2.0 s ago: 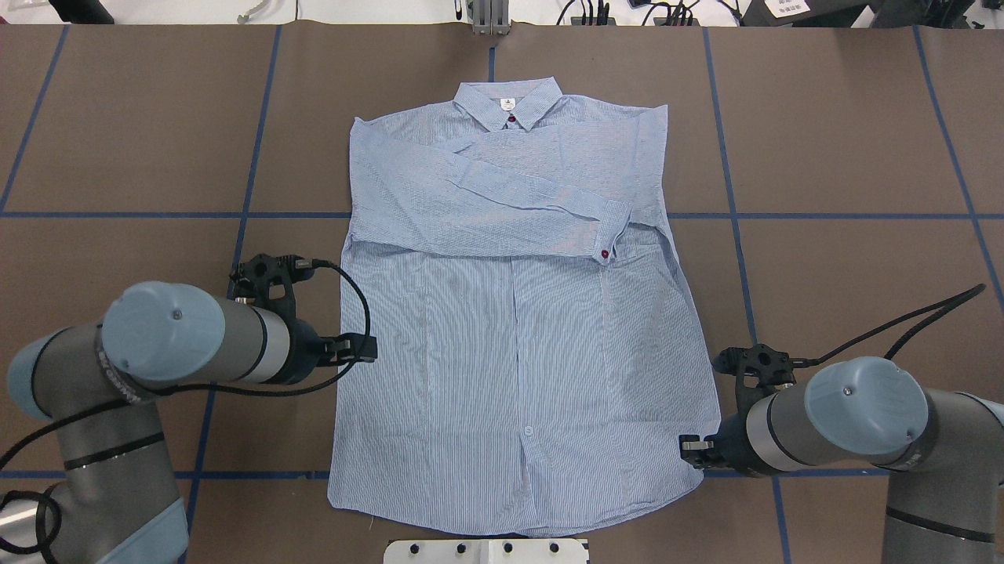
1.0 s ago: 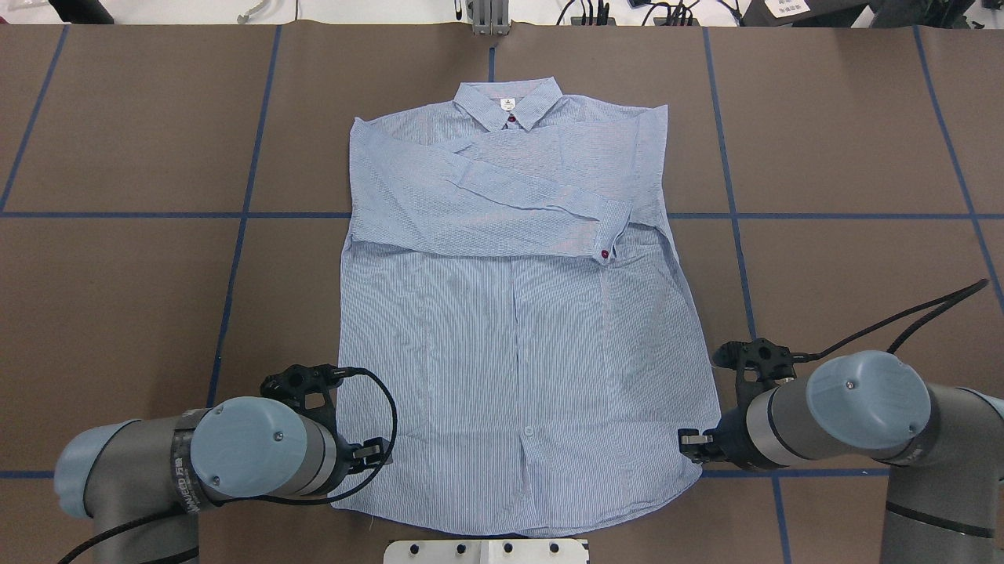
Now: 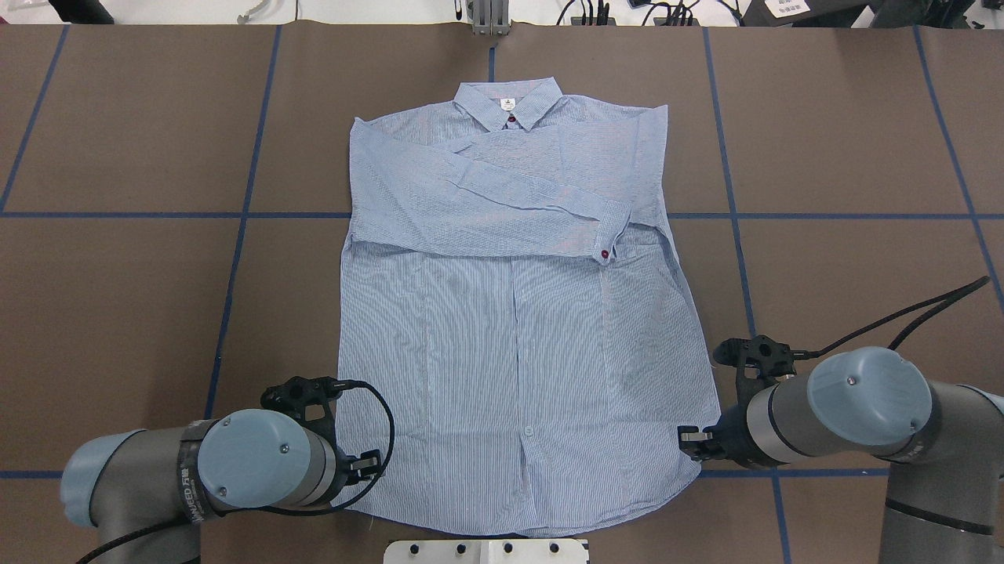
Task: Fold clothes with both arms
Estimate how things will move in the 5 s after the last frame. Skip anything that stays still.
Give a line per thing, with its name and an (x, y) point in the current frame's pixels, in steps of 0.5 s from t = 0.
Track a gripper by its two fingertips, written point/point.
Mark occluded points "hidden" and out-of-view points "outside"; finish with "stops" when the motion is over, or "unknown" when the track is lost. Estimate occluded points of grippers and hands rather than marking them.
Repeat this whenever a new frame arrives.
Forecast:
light blue striped shirt: (519, 318) (519, 318) (516, 318) (513, 318) (513, 315) (512, 299) (511, 259) (511, 219) (507, 204) (510, 195) (507, 187)
robot's left gripper: (316, 482)/(367, 471) (319, 488)/(365, 479) (334, 487)/(353, 483) (342, 486)/(349, 484) (345, 484)/(347, 484) (339, 447)/(341, 447) (334, 347)/(335, 347) (327, 261)/(328, 261) (317, 199)/(319, 199) (345, 149)/(346, 149) (347, 104)/(349, 104)
robot's right gripper: (694, 452)/(694, 452) (694, 451)/(694, 451) (695, 450)/(696, 450) (697, 448)/(698, 448) (701, 435)/(702, 435) (694, 399)/(695, 400) (681, 332)/(682, 333) (684, 215)/(685, 215) (683, 137)/(683, 137) (660, 101)/(661, 102) (640, 67)/(641, 68)

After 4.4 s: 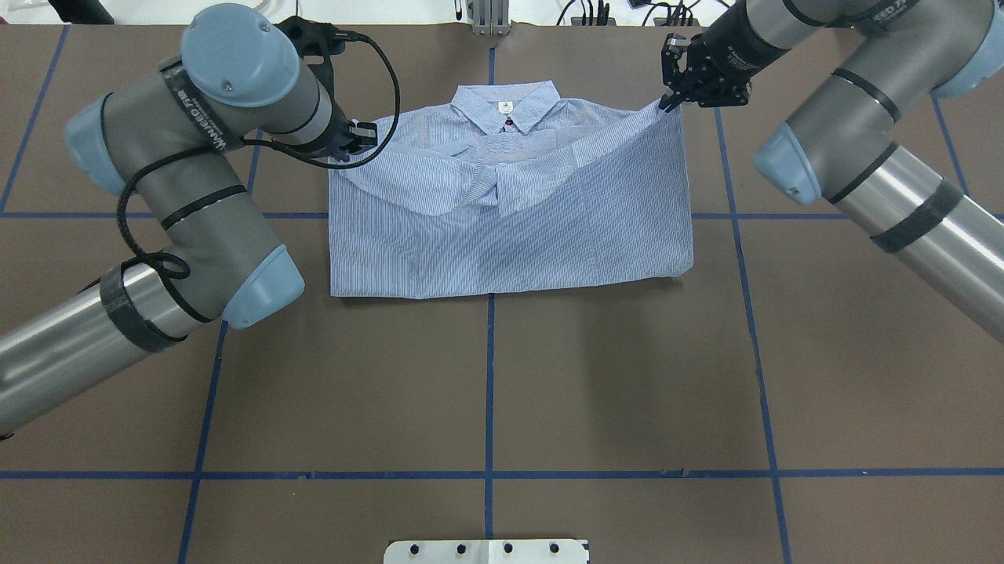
robot's left gripper: (342, 155)/(344, 155) (349, 107)/(350, 107) (337, 104)/(338, 104) (347, 119)/(348, 119) (353, 139)/(354, 139) (332, 131)/(353, 131) (296, 103)/(353, 104) (294, 100)/(352, 100) stops
robot's right gripper: (664, 106)/(664, 106) (640, 69)/(641, 69) (644, 67)/(645, 67) (650, 77)/(650, 77) (653, 95)/(654, 95) (647, 100)/(660, 106) (641, 115)/(685, 136) (644, 188)/(693, 208) (646, 215)/(695, 232) (647, 218)/(684, 231) (669, 231)/(672, 232)

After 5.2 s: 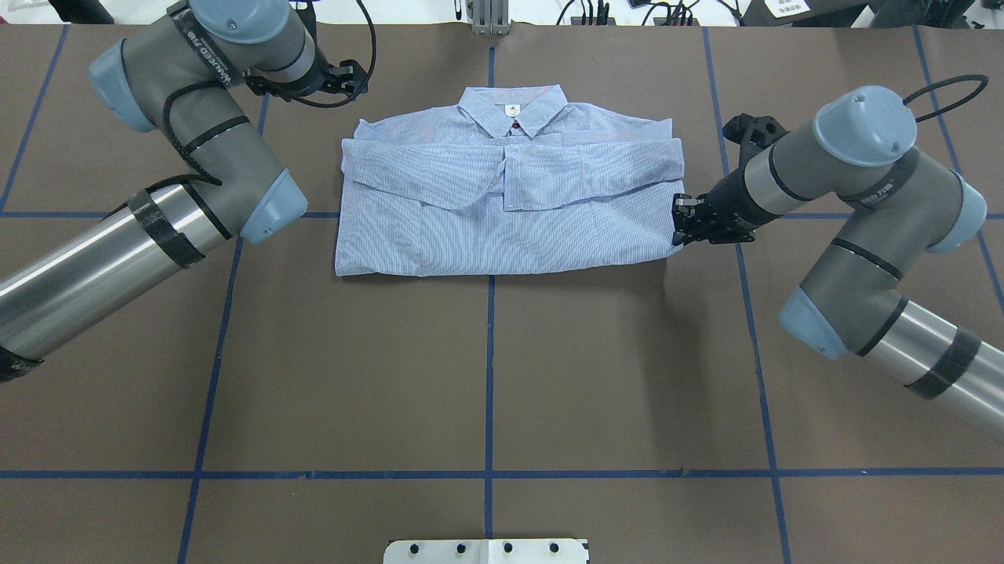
light blue striped shirt: (510, 188) (554, 247) (598, 305) (614, 362) (624, 389) stops
robot's left gripper: (292, 95)/(351, 95) (289, 94)/(348, 93) (284, 96)/(344, 95) (287, 95)/(347, 93) (304, 123)/(364, 121) (361, 223)/(419, 217) (410, 320)/(461, 306) (411, 331)/(453, 318) (411, 340)/(453, 328) (413, 344)/(453, 333) (429, 341)/(451, 334)
robot's right gripper: (677, 241)/(678, 242) (714, 317)/(715, 317) (726, 440)/(727, 440) (728, 543)/(729, 543) (726, 559)/(751, 562) (688, 438)/(748, 458) (670, 320)/(725, 346) (663, 306)/(718, 332) stops

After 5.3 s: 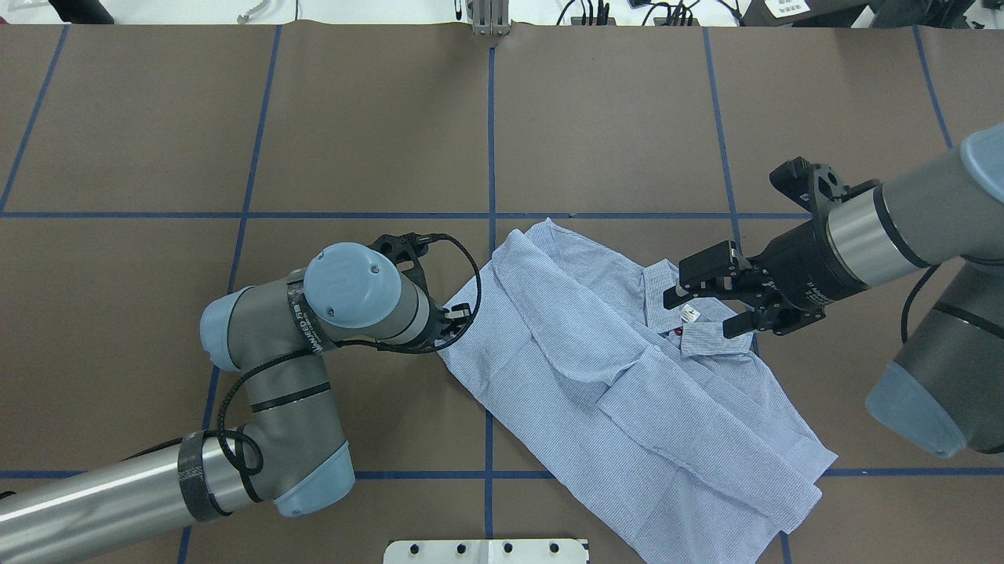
light blue striped shirt: (627, 390) (621, 385) (568, 353) (542, 316) (535, 301) (529, 291) (525, 284) stops
robot's left gripper: (433, 339)/(451, 334) (434, 316)/(435, 316) (399, 233)/(399, 232) (425, 160)/(425, 160) (437, 125)/(438, 124) (419, 108)/(441, 99) (315, 118)/(363, 101) (251, 146)/(299, 131) (247, 152)/(294, 138) stops
robot's right gripper: (665, 303)/(720, 329) (673, 290)/(727, 318) (685, 269)/(738, 299) (687, 261)/(740, 291) (688, 258)/(741, 288) (676, 255)/(729, 278) (589, 249)/(652, 263) (497, 231)/(562, 233) (459, 228)/(516, 221) (466, 251)/(521, 241) (477, 264)/(530, 252)

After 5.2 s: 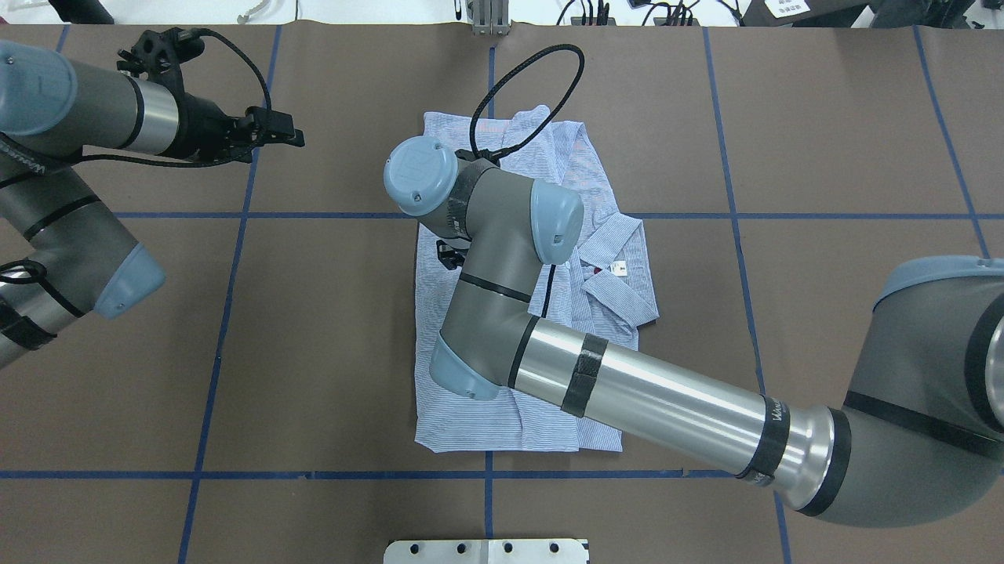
light blue striped shirt: (525, 284) (525, 284) (525, 284) (525, 284) (525, 284) (525, 284) (525, 284) (544, 286) stops
robot's left gripper: (254, 154)/(302, 140) (256, 156)/(304, 142) (257, 156)/(305, 142) (258, 155)/(305, 141) (260, 155)/(308, 141) (263, 154)/(311, 140) (268, 151)/(315, 137) (272, 148)/(320, 132) stops
robot's right gripper: (481, 266)/(534, 255) (489, 271)/(541, 259) (500, 272)/(538, 262) (514, 273)/(545, 264) (524, 275)/(551, 267) (541, 273)/(544, 272) (584, 263)/(586, 262) (655, 278)/(656, 278) (655, 279)/(676, 273) (608, 256)/(663, 241) (541, 279)/(598, 264)

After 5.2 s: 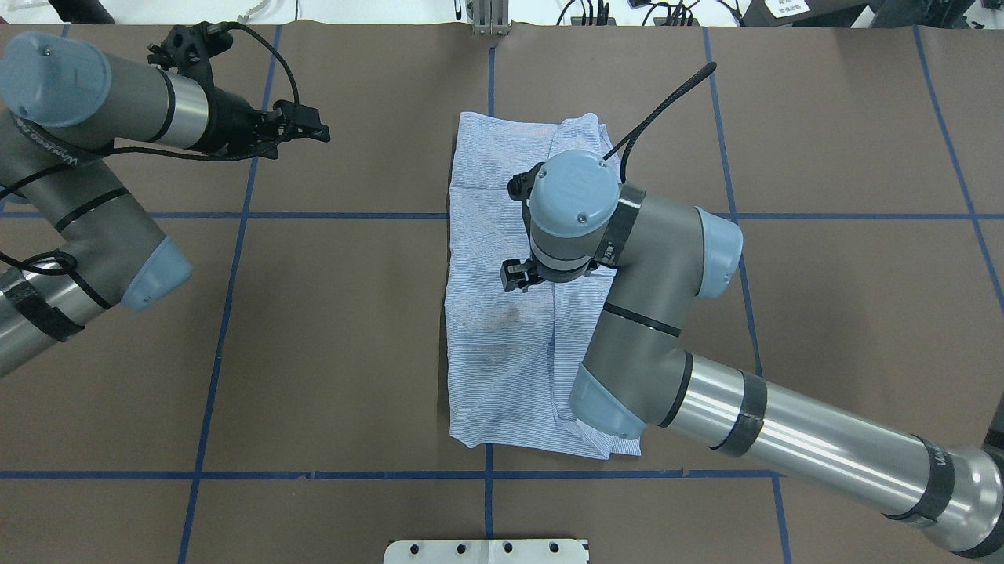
robot's left gripper: (280, 151)/(327, 135) (282, 150)/(330, 134) (283, 150)/(331, 134) (287, 154)/(334, 138) (292, 154)/(339, 138) (304, 146)/(353, 128) (307, 145)/(356, 127) (307, 144)/(356, 125) (311, 138)/(361, 120) (317, 134)/(367, 116) (322, 131)/(372, 112)
robot's right gripper: (528, 285)/(584, 271) (537, 299)/(592, 284) (554, 306)/(609, 292) (569, 300)/(625, 285) (628, 284)/(685, 265) (703, 286)/(761, 263) (647, 242)/(701, 221) (558, 198)/(610, 178) (555, 200)/(605, 179) (569, 201)/(618, 180) (577, 195)/(625, 174)

